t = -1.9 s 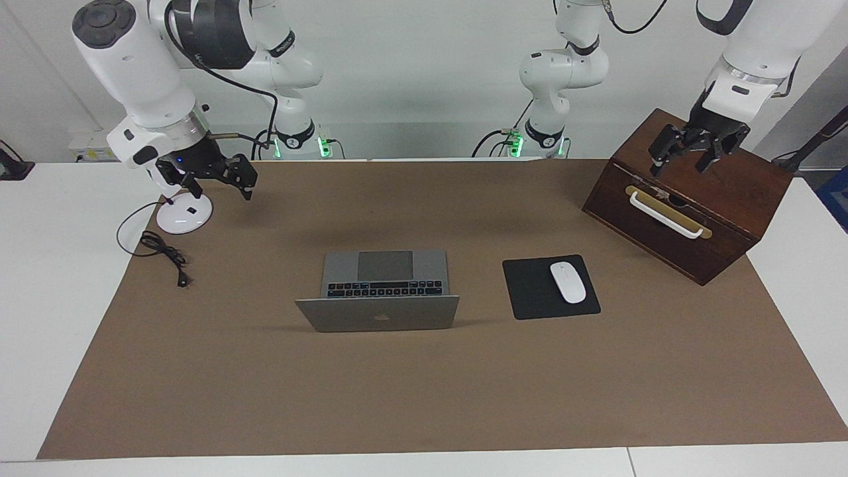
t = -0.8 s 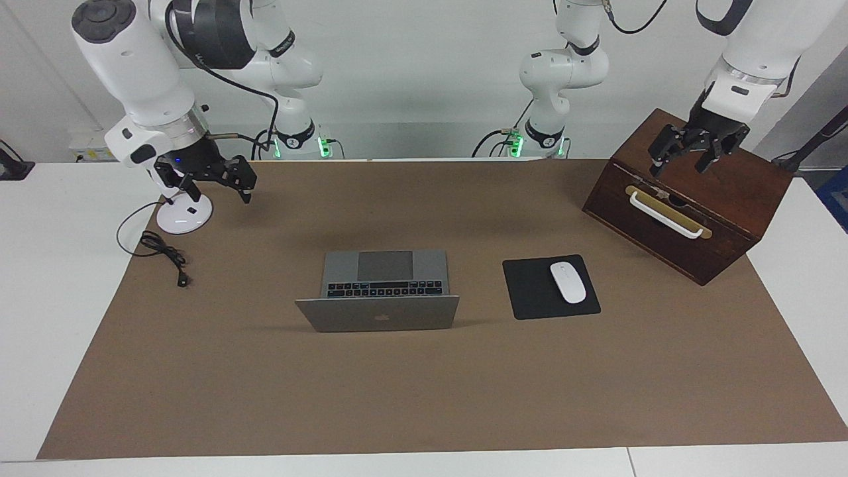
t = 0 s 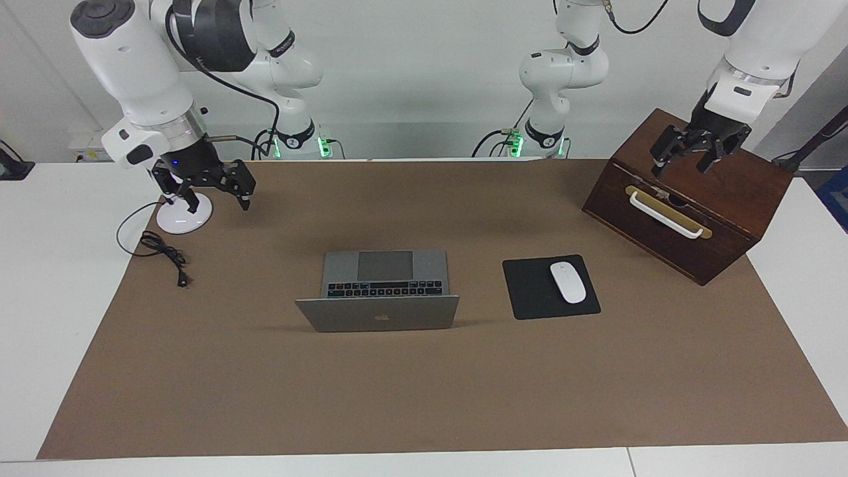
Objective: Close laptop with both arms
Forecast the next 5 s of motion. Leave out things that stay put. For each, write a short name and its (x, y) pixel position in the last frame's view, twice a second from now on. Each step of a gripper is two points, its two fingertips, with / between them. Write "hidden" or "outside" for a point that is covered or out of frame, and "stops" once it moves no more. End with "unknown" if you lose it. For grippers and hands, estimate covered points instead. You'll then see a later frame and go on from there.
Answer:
robot's left gripper: (659, 173)/(700, 169) (661, 176)/(701, 172) (677, 181)/(685, 180) (682, 184)/(682, 184) (647, 190)/(648, 190) (587, 206)/(587, 206) (532, 215)/(532, 215) (495, 230)/(496, 230) (468, 246)/(468, 246) (453, 250)/(453, 250) (440, 259)/(440, 259)
robot's right gripper: (197, 206)/(244, 207) (208, 213)/(251, 211) (231, 223)/(237, 223) (249, 249)/(249, 249) (256, 276)/(257, 275) (268, 313)/(269, 313) (291, 335)/(292, 335) (315, 344)/(315, 343) (324, 343)/(325, 343) (330, 342)/(330, 342) (334, 338)/(335, 338)

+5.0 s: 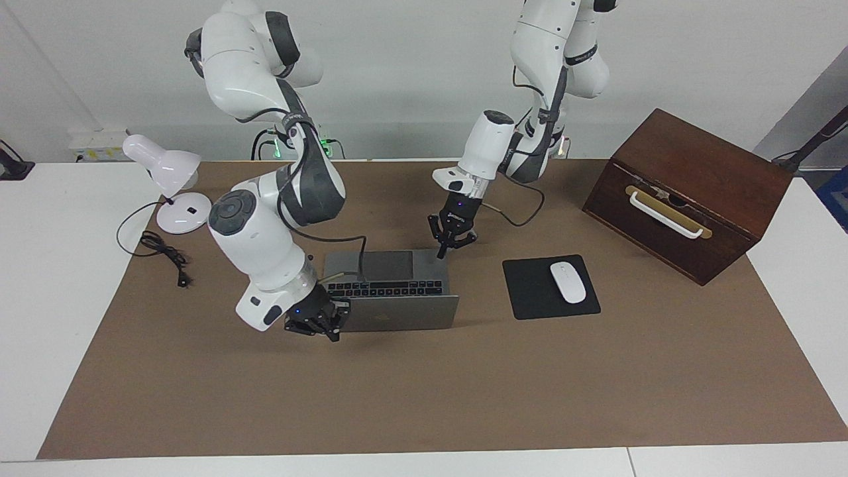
robot's right gripper: (334, 338)/(334, 338) (338, 337)/(338, 337) (342, 331)/(342, 331) (344, 319)/(344, 319) (345, 312)/(345, 312) (346, 303)/(346, 303) (345, 297)/(345, 297) stops

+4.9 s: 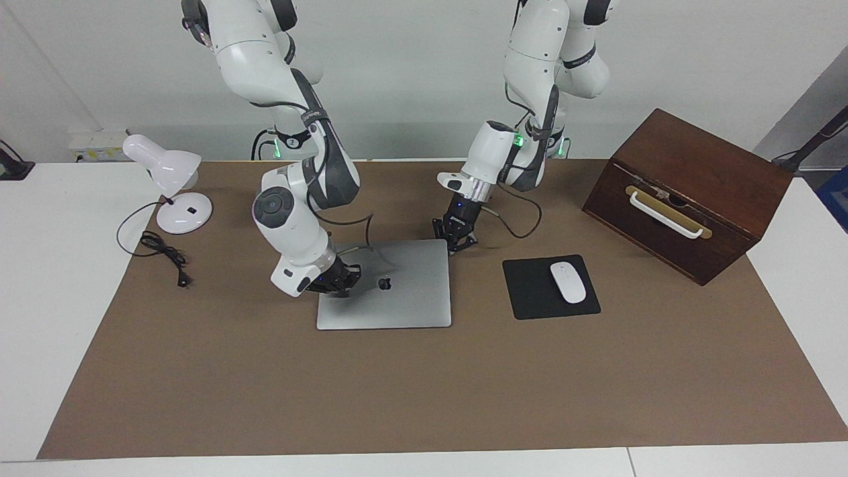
robot's left gripper: (441, 262)/(442, 263) (441, 262)/(442, 263) (441, 262)/(442, 263) (441, 262)/(442, 263) (441, 262)/(442, 263) (442, 262)/(442, 262) (450, 258)/(450, 258) (468, 241)/(469, 241) (496, 213)/(496, 213) (543, 186)/(545, 187) (576, 172)/(608, 181)
robot's right gripper: (344, 294)/(344, 294) (344, 293)/(344, 293) (342, 289)/(342, 289) (310, 266)/(311, 266) (270, 255)/(302, 250) (232, 207)/(276, 203) (234, 192)/(277, 189) (223, 193)/(266, 191) stops

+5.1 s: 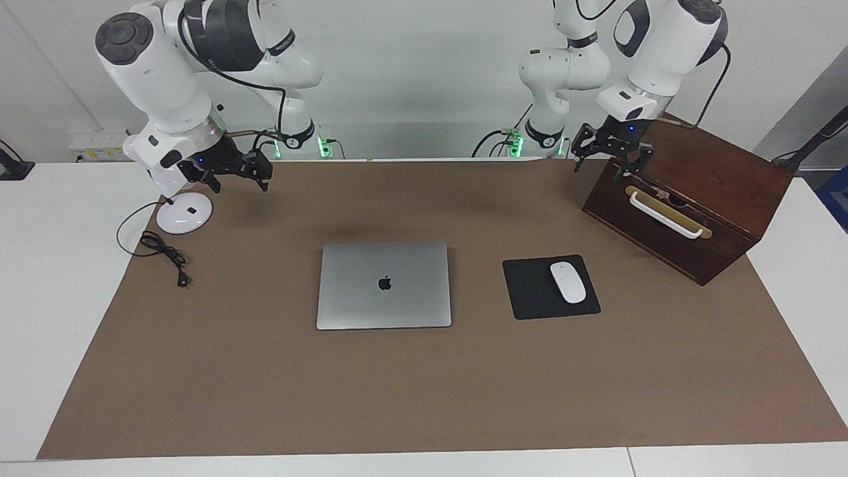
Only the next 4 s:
robot's left gripper: (579, 170)/(615, 180) (617, 161)/(659, 169) (618, 159)/(660, 167) (623, 155)/(665, 161) (627, 156)/(671, 161) (631, 152)/(676, 157) (633, 153)/(678, 156) stops
robot's right gripper: (220, 189)/(264, 188) (220, 189)/(264, 188) (220, 189)/(264, 188) (214, 193)/(258, 190) (207, 194)/(253, 192) (203, 192)/(249, 191) (195, 191)/(242, 190) (181, 178)/(228, 178) (180, 183)/(227, 183)

